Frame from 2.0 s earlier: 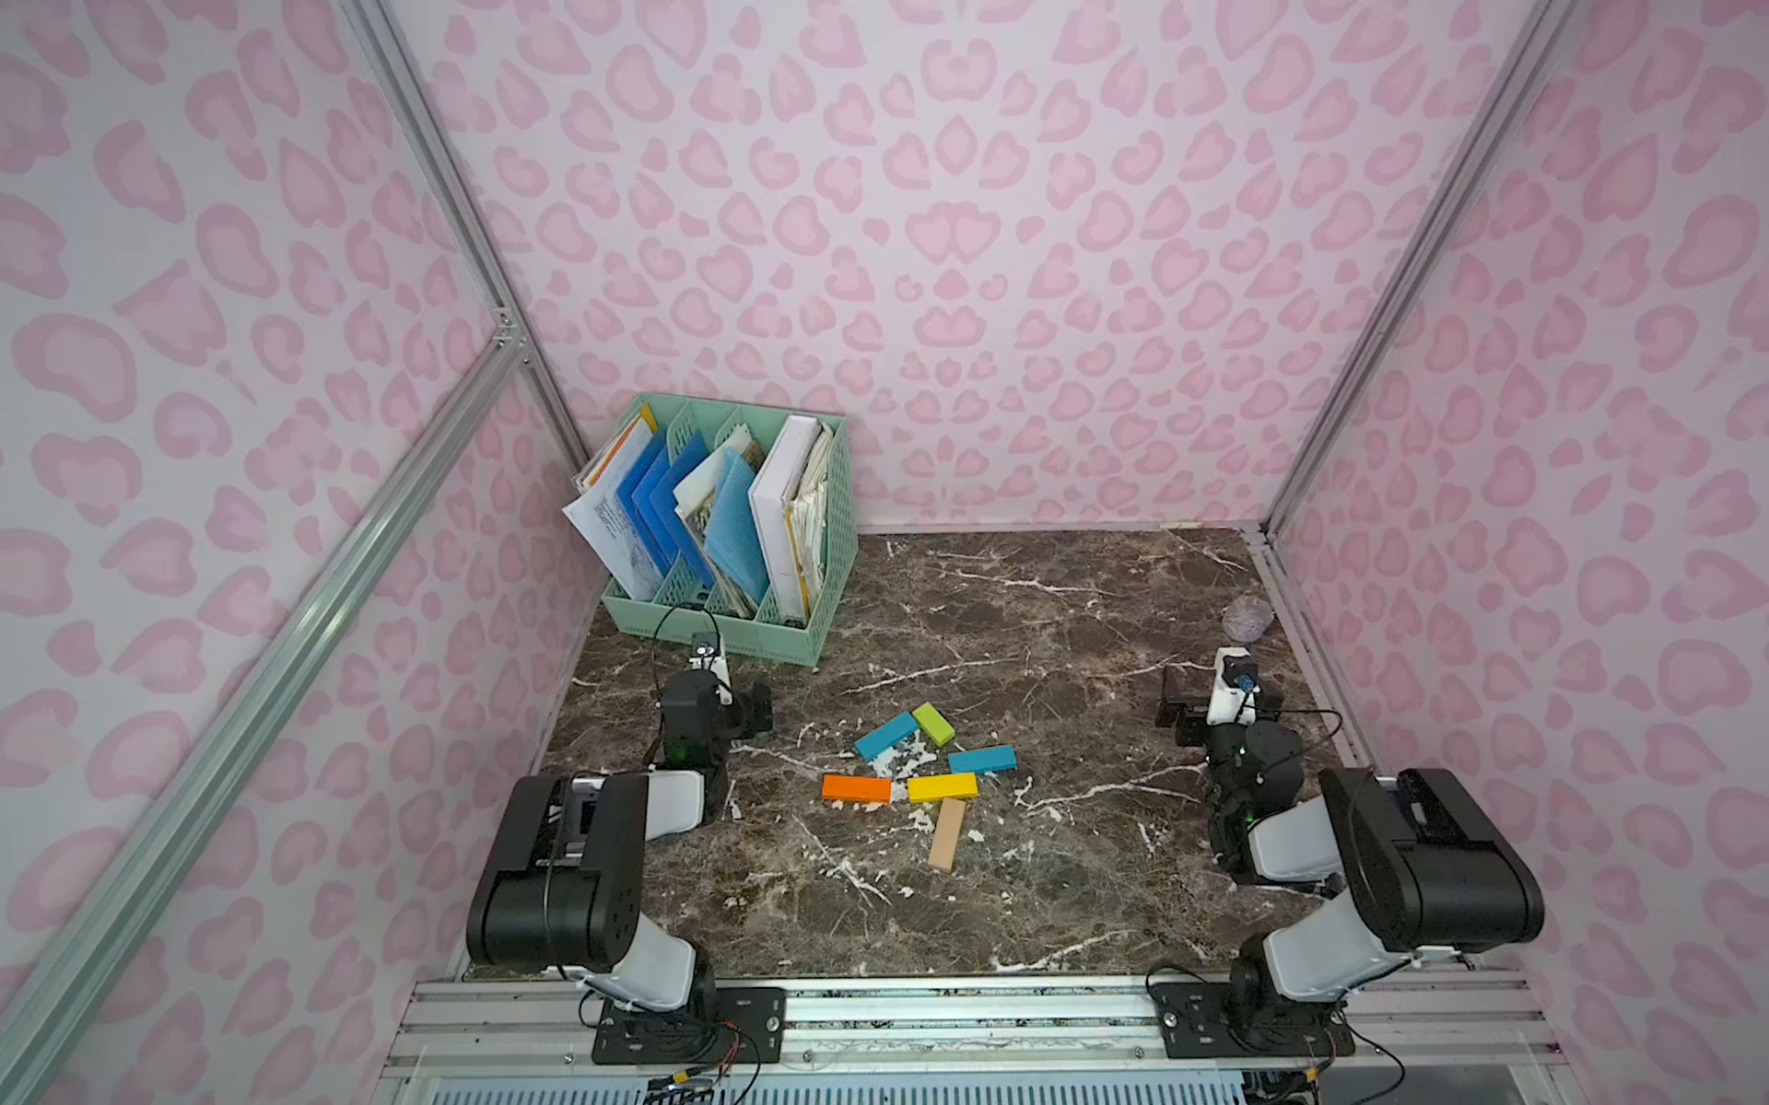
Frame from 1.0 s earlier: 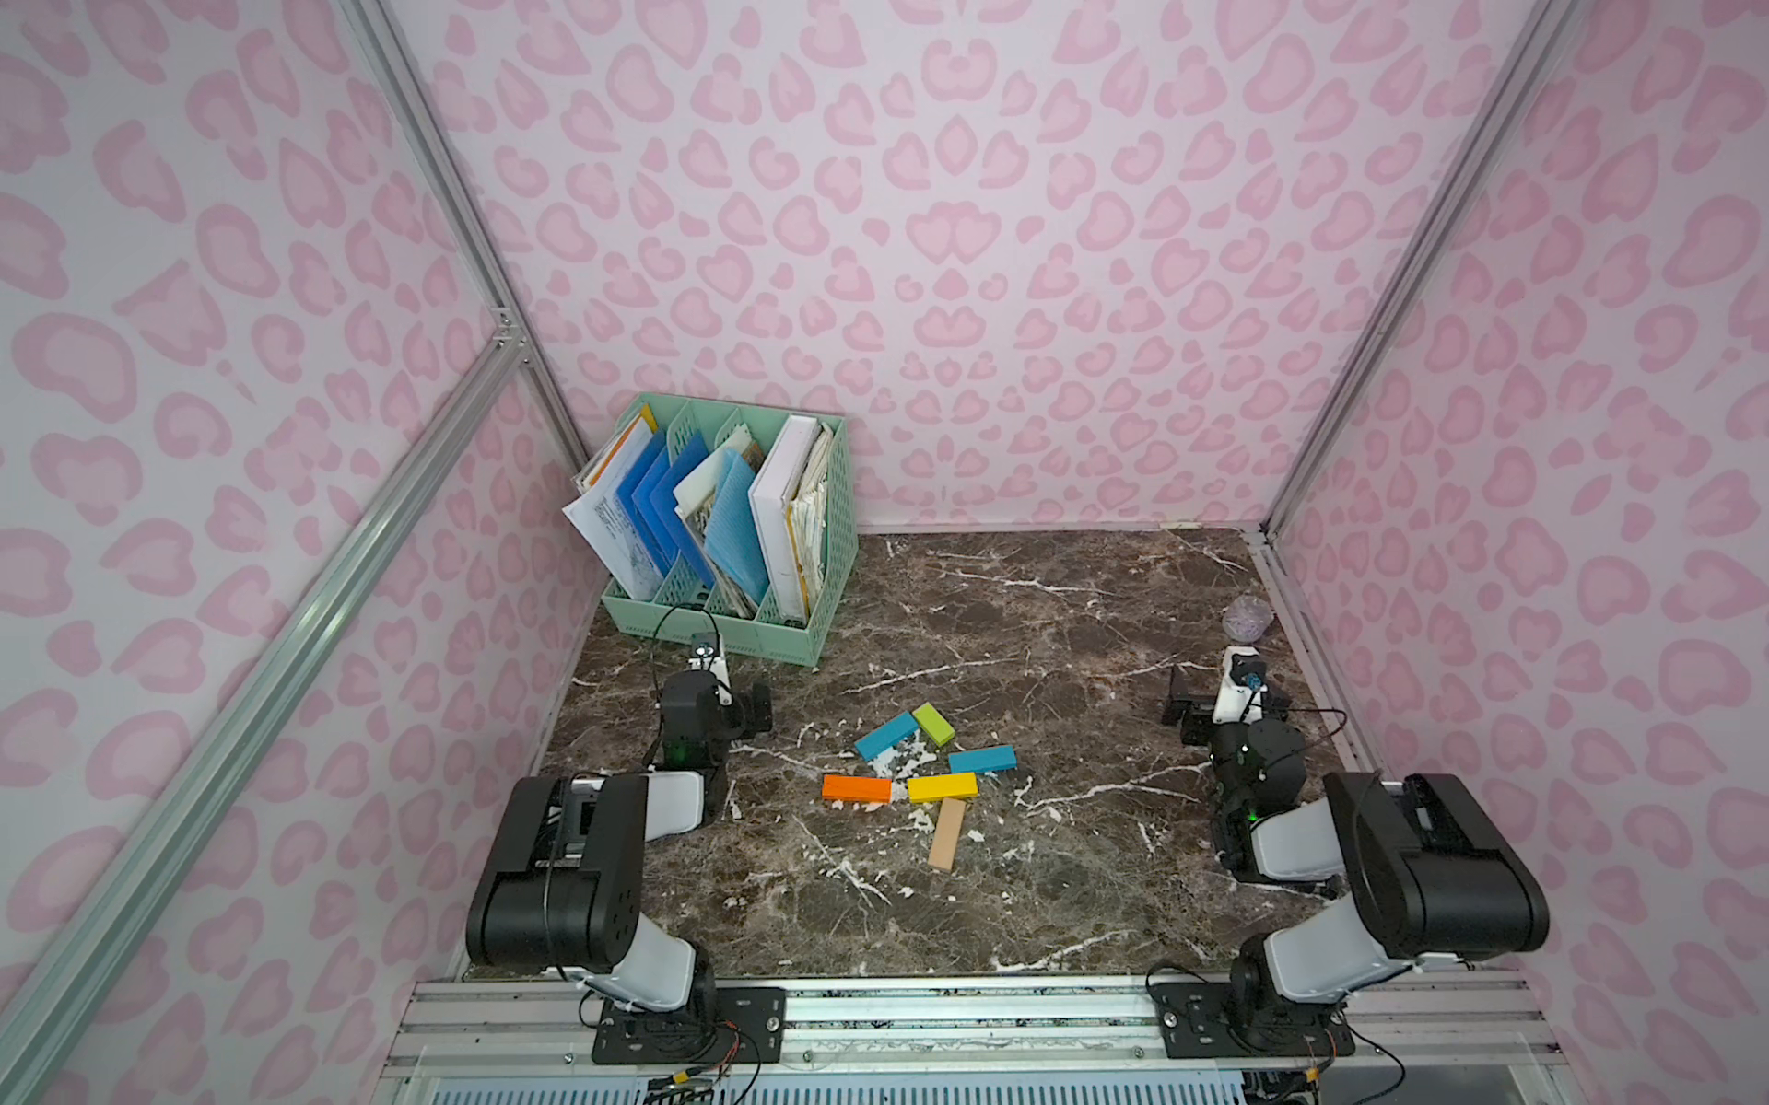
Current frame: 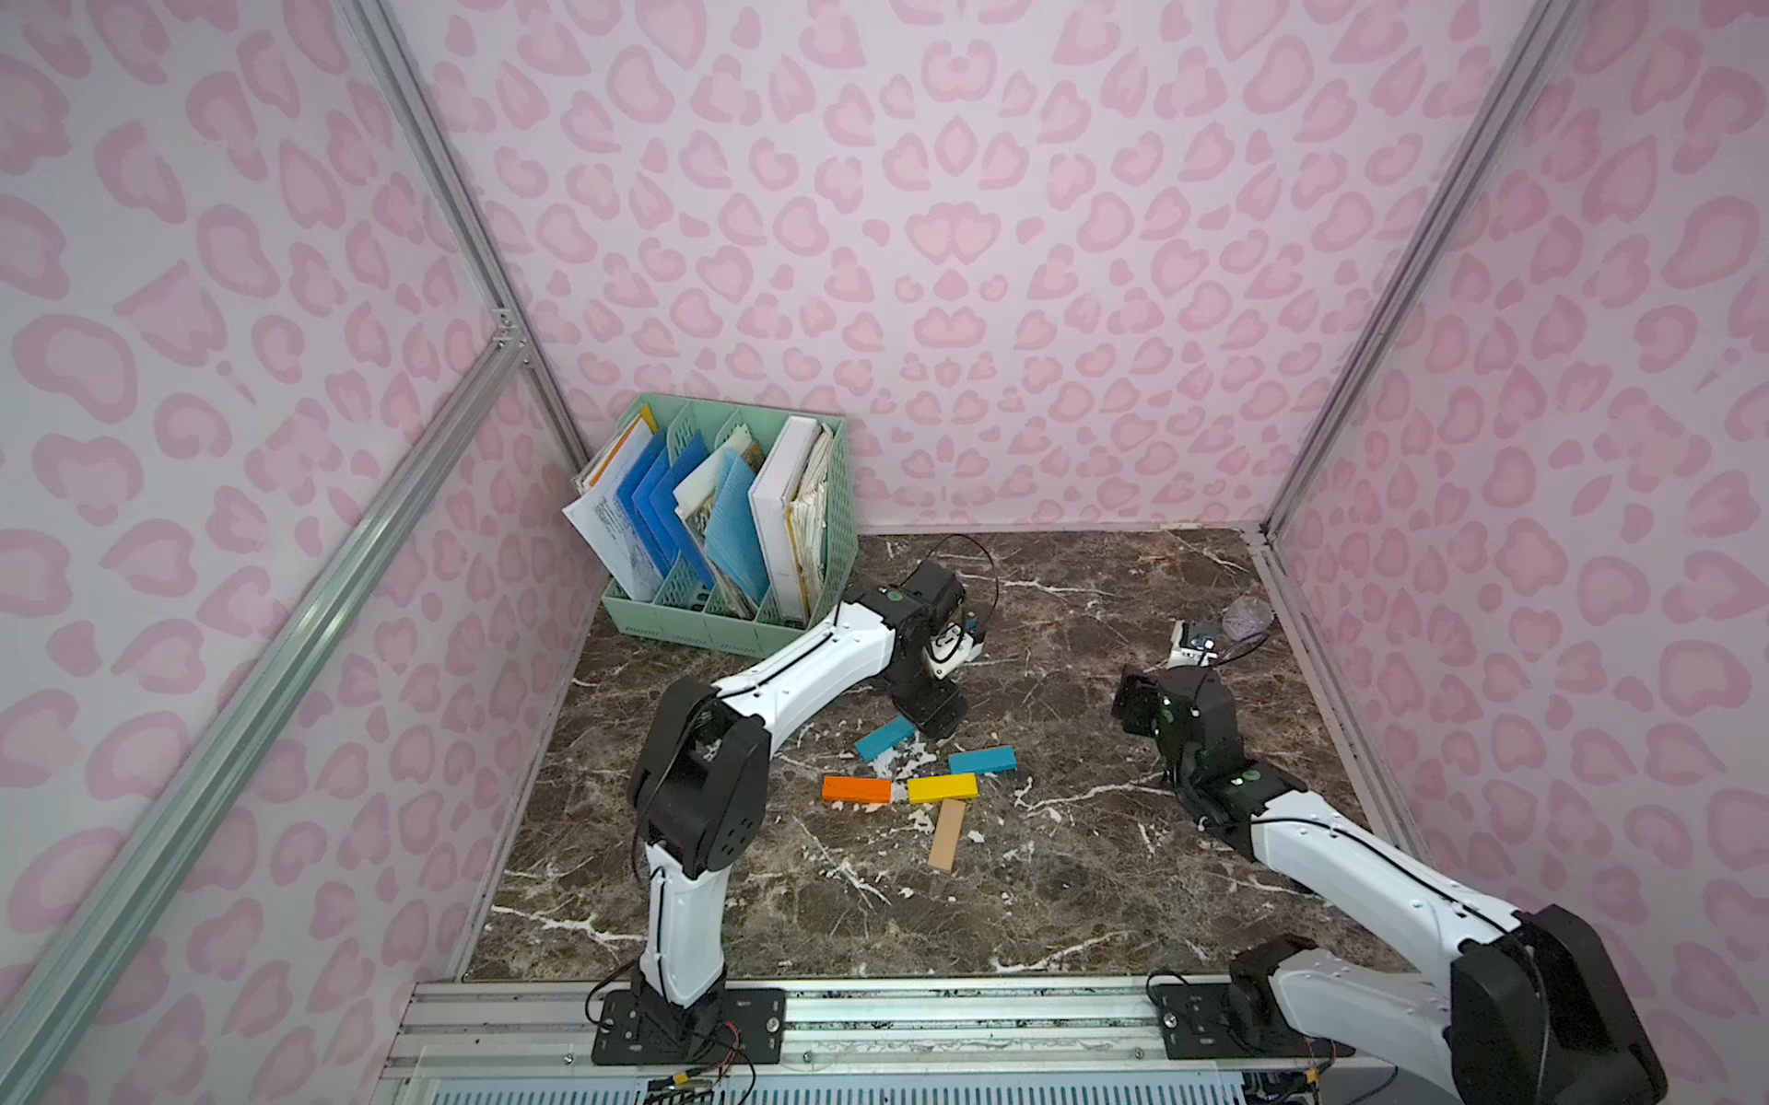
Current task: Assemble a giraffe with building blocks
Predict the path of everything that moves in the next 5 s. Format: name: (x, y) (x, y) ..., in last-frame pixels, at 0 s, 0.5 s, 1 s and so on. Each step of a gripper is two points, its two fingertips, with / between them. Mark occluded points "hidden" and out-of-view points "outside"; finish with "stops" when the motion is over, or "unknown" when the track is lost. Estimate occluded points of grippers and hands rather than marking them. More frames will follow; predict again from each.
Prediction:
green block: hidden hidden (938, 720) (958, 679) (970, 655) (959, 657) (959, 657) (959, 657) hidden hidden hidden
robot's left gripper: (909, 695)/(950, 733) (915, 702)/(950, 743) (922, 707)/(953, 741) (958, 658)/(990, 673) (956, 651)/(992, 648) (943, 654)/(979, 652) (939, 648)/(997, 644) (838, 628)/(908, 614) (740, 641)/(816, 628) (720, 654)/(796, 638) (721, 656)/(796, 638)
robot's right gripper: (1124, 667)/(1180, 677) (1111, 679)/(1164, 688) (1118, 676)/(1173, 685) (1114, 687)/(1167, 696) (1108, 679)/(1160, 687) (1104, 685)/(1156, 693) (1103, 690)/(1156, 697) (967, 689)/(1019, 687) (862, 682)/(903, 703) (862, 700)/(900, 724) (861, 717)/(899, 741)

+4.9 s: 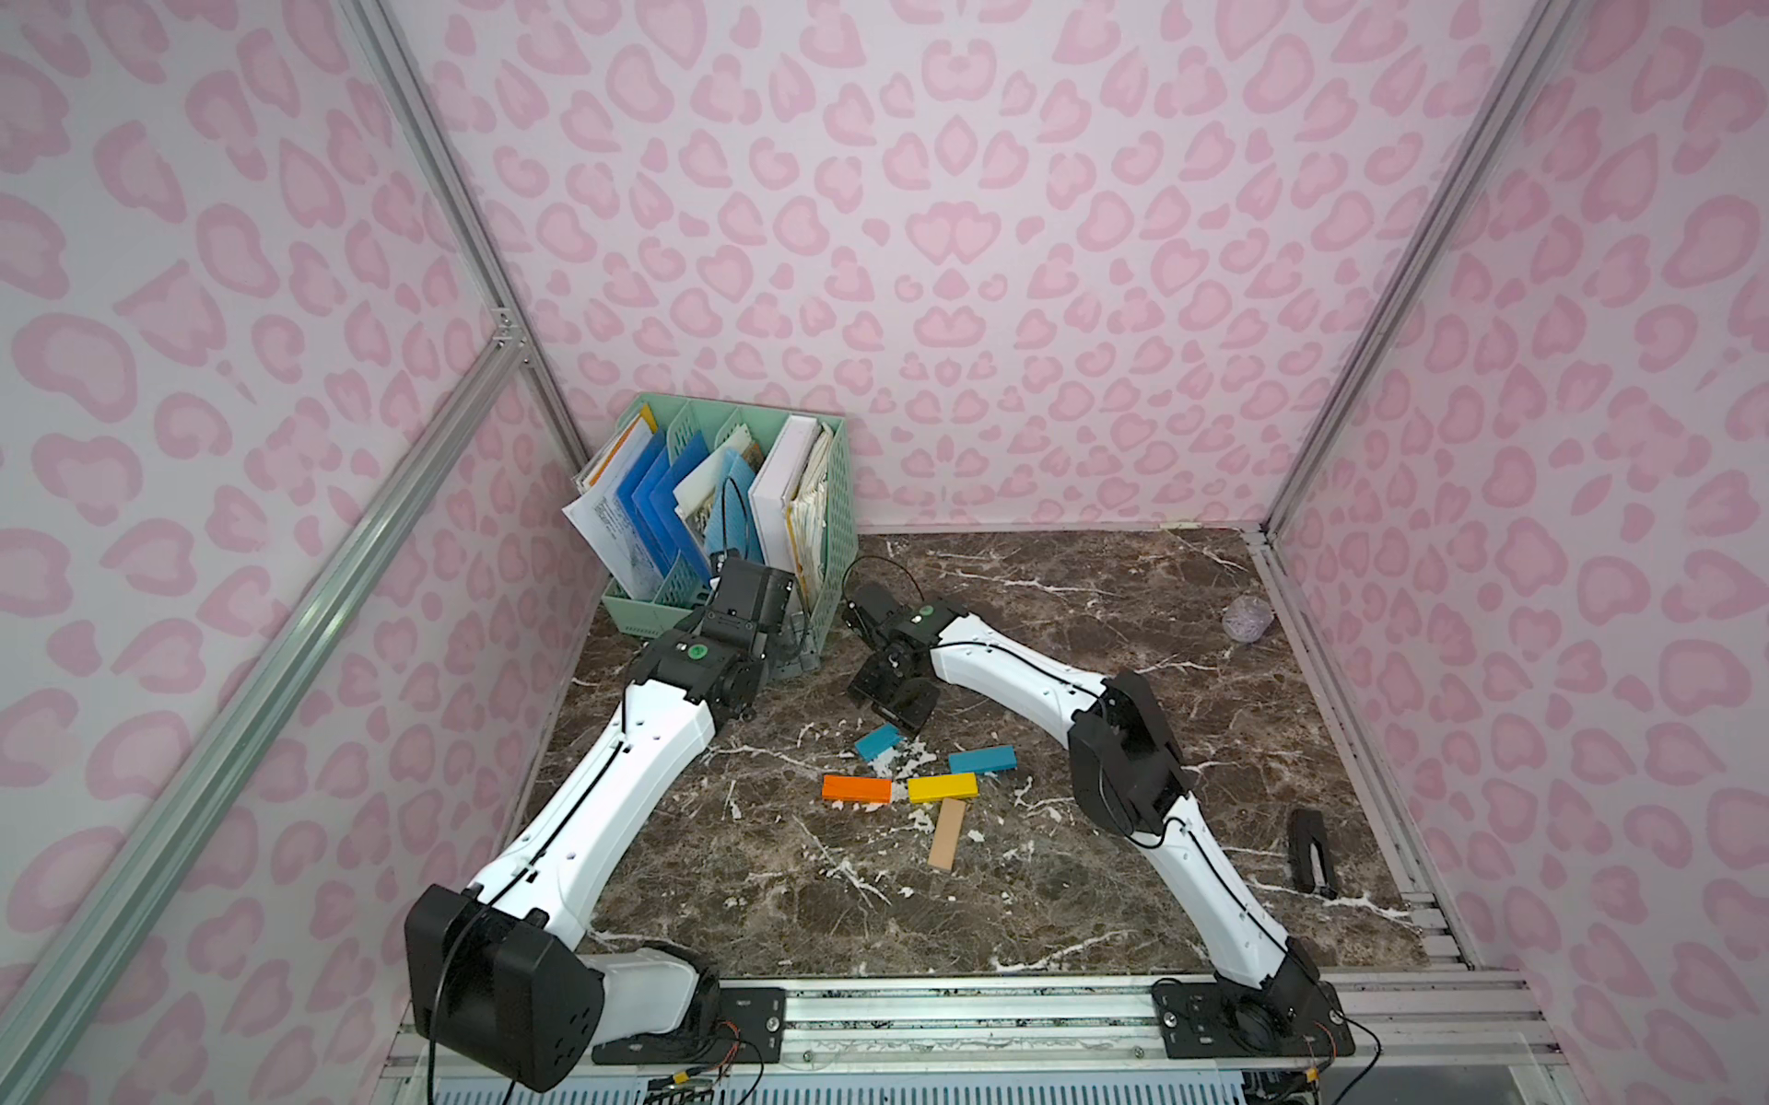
blue block: (884, 735) (884, 735) (885, 735) (889, 737) (940, 729) (977, 718) (984, 708) (975, 698) stops
robot's right gripper: (860, 708)/(898, 733) (866, 737)/(904, 760) (866, 730)/(902, 752) (871, 731)/(902, 752) (928, 728)/(951, 737) (968, 700)/(994, 700) (970, 687)/(992, 688) (962, 676)/(983, 678) stops

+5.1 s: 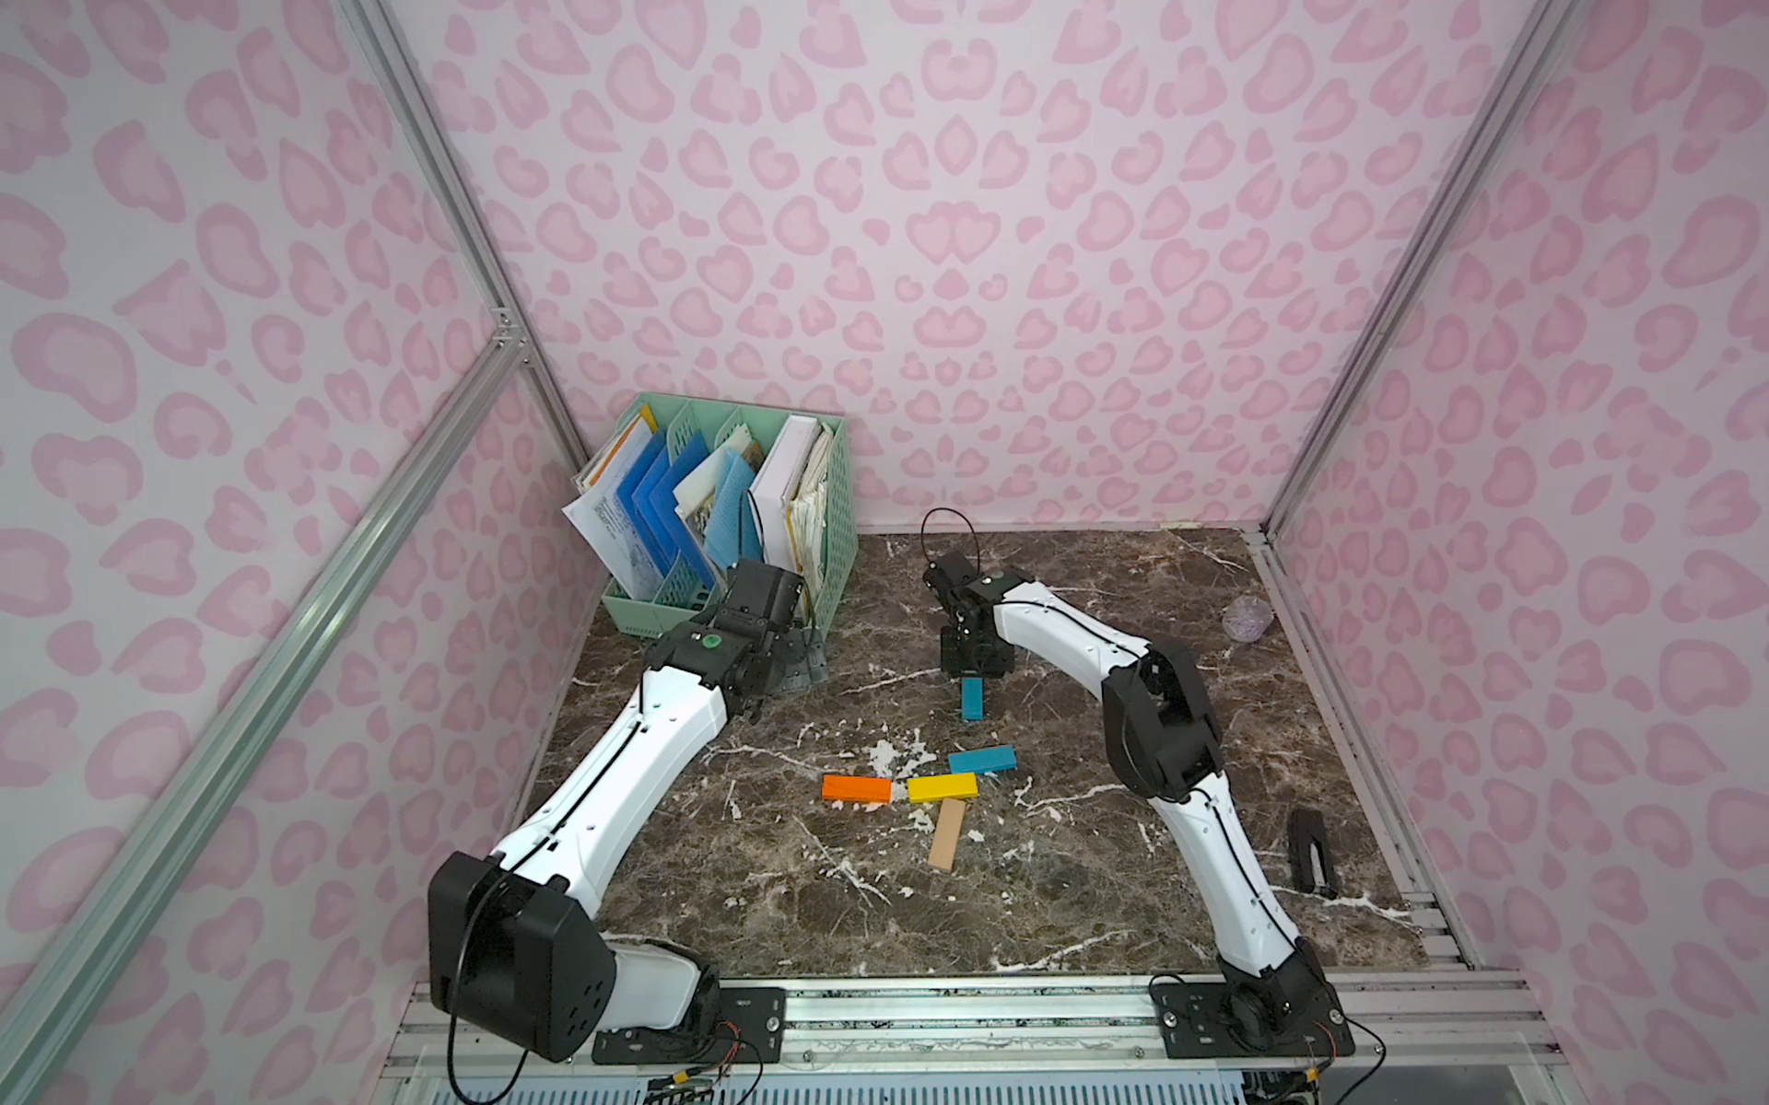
teal block: (981, 760) (981, 760) (981, 760) hidden hidden (981, 759) (991, 756) (1021, 751) stops
orange block: (857, 787) (857, 787) (857, 787) (857, 787) (856, 786) (860, 784) (934, 768) (971, 745) stops
yellow block: (943, 787) (943, 787) (943, 787) hidden hidden (946, 787) (991, 781) (1021, 780) stops
robot's left gripper: (735, 673)/(809, 657) (736, 675)/(810, 660) (732, 676)/(806, 660) (726, 693)/(801, 674) (676, 725)/(747, 689) stops
robot's right gripper: (960, 671)/(981, 672) (945, 667)/(992, 668) (945, 673)/(1001, 664) (913, 810)/(954, 779) (870, 810)/(903, 773) (853, 796)/(875, 773) (936, 770)/(955, 763) (959, 750)/(979, 748) (962, 758)/(985, 759) (962, 743)/(985, 744) (949, 741)/(994, 743)

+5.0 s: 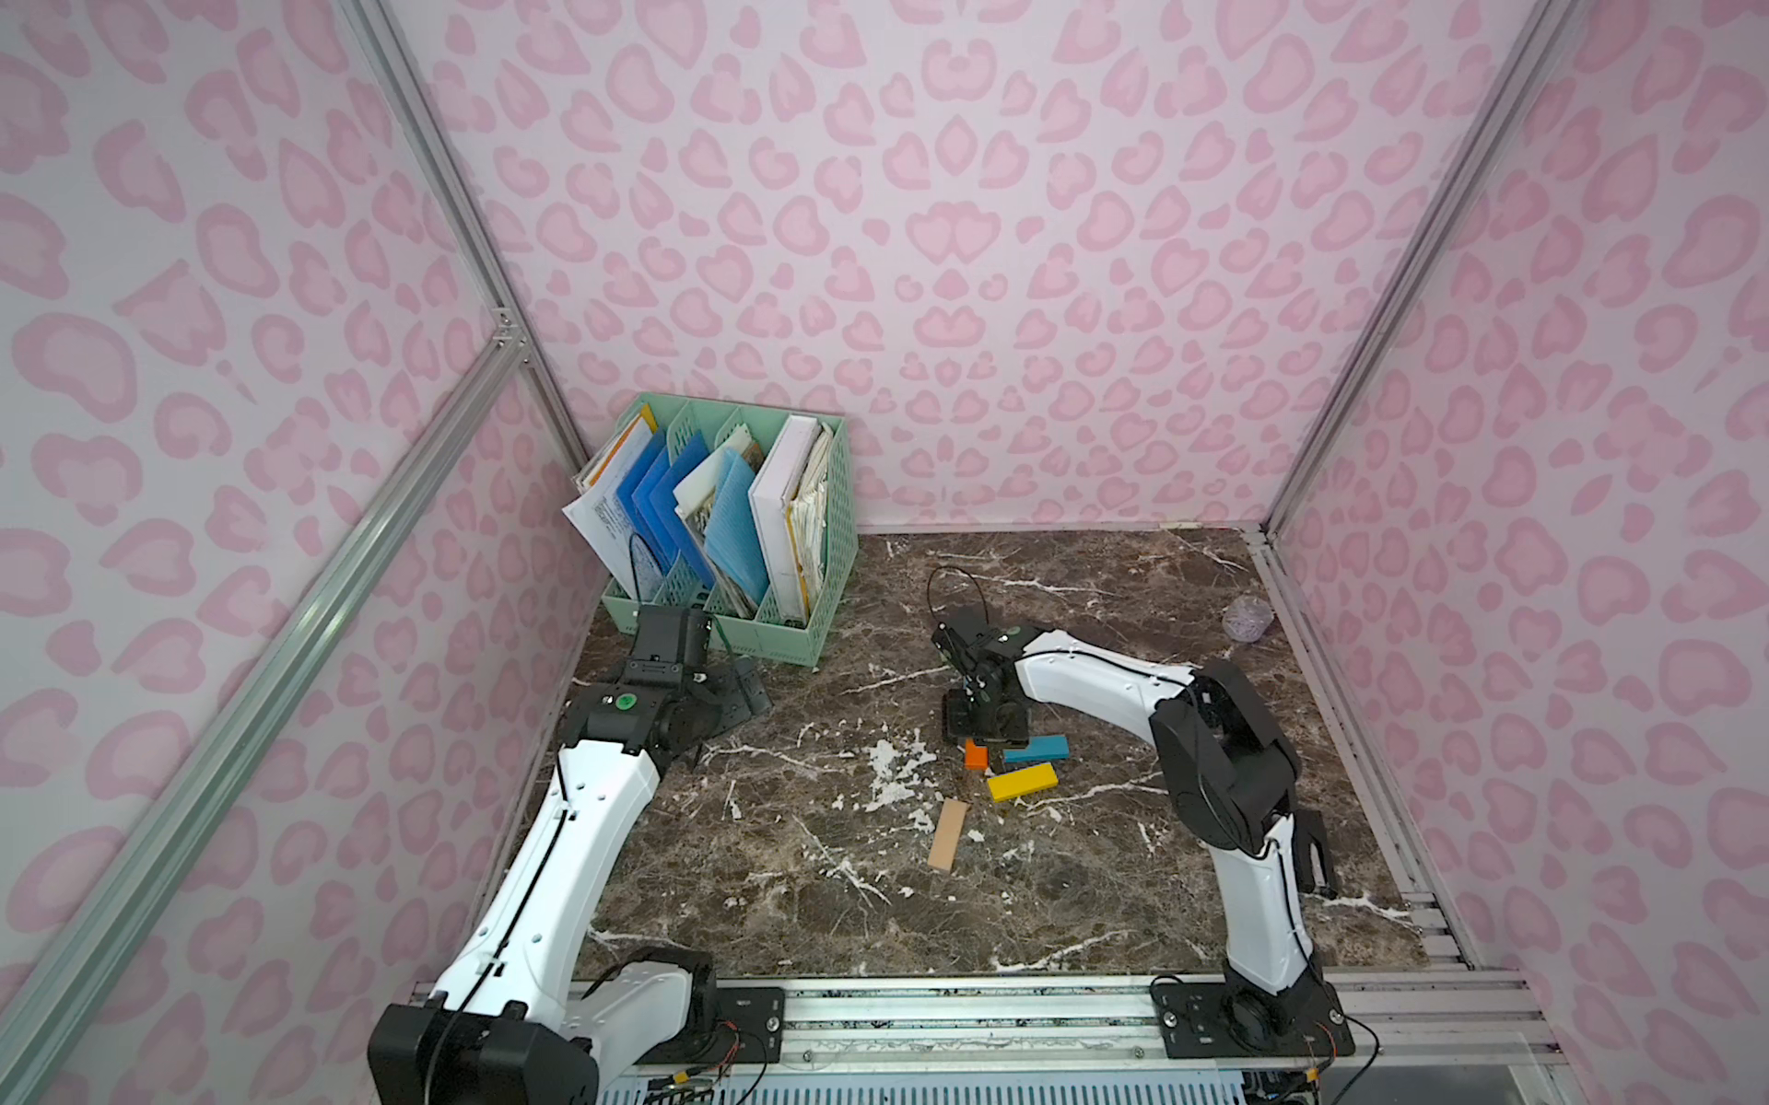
robot's right gripper: (949, 741)/(994, 743) (935, 619)/(986, 615) (938, 644)/(987, 640) (935, 643)/(980, 640) (935, 647)/(973, 646) (945, 640)/(983, 643) (936, 645)/(974, 647) (941, 645)/(979, 648) (932, 647)/(985, 649) (955, 587)/(1020, 588) (1007, 766)/(1062, 764)

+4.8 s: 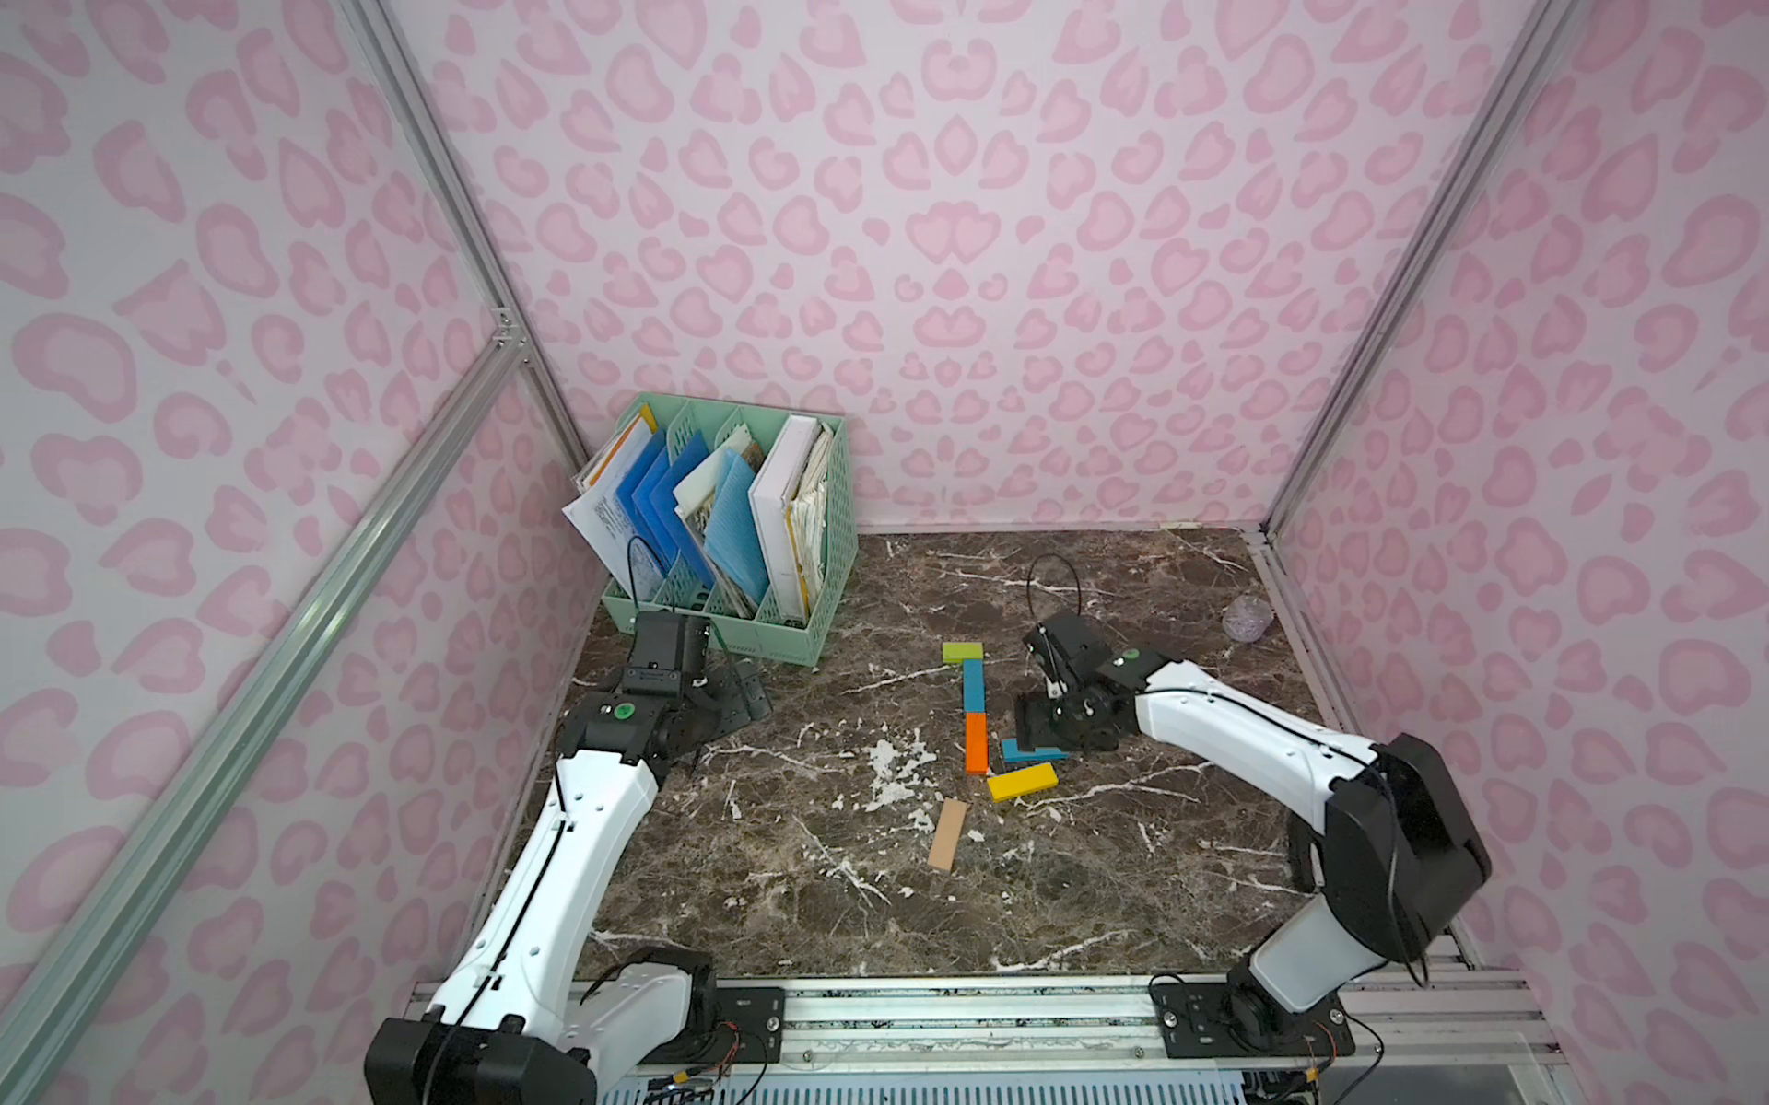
yellow block: (1023, 782) (1023, 782) (1023, 783) (1029, 799) (1034, 806) (1061, 867) (1079, 909) stops
robot's right gripper: (1017, 734)/(1071, 734) (1005, 768)/(1060, 767) (1011, 768)/(1068, 767) (1020, 777)/(1075, 776) (1029, 753)/(1085, 757) (1041, 800)/(1098, 799) (1050, 777)/(1107, 783) (1021, 713)/(1073, 722) (1026, 710)/(1078, 715) (1010, 706)/(1065, 725) (1008, 713)/(1055, 743)

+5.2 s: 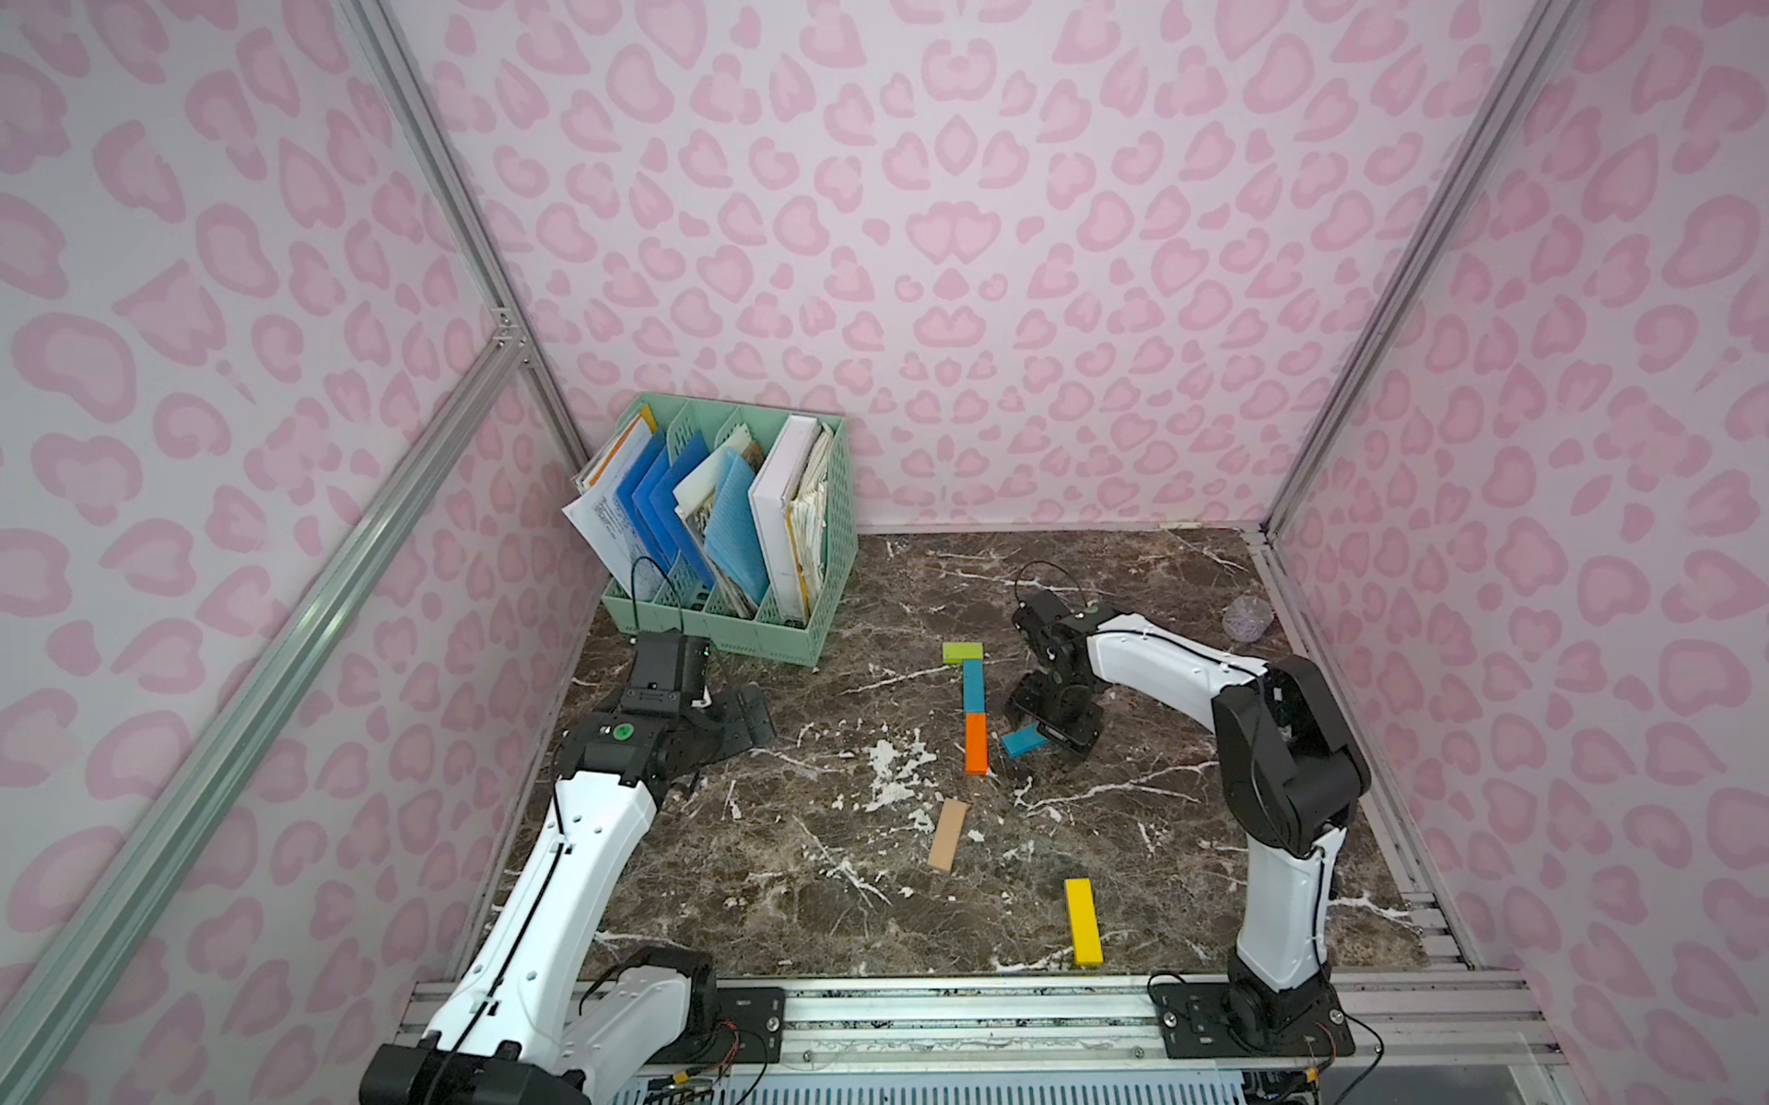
teal block: (1031, 738) (1034, 738) (1036, 733) (1036, 732) (1039, 734) (1056, 746) (1058, 748) (1066, 753) (1091, 644) (1067, 569) (1021, 661)
robot's right gripper: (1016, 727)/(1063, 757) (1011, 730)/(1056, 757) (1030, 709)/(1075, 735) (1045, 728)/(1093, 753) (1027, 727)/(1077, 752) (1045, 741)/(1095, 763) (1036, 733)/(1078, 750) (1054, 749)/(1080, 758) (1070, 641)/(1088, 647) (1061, 596)/(1078, 581) (1049, 705)/(1053, 685)

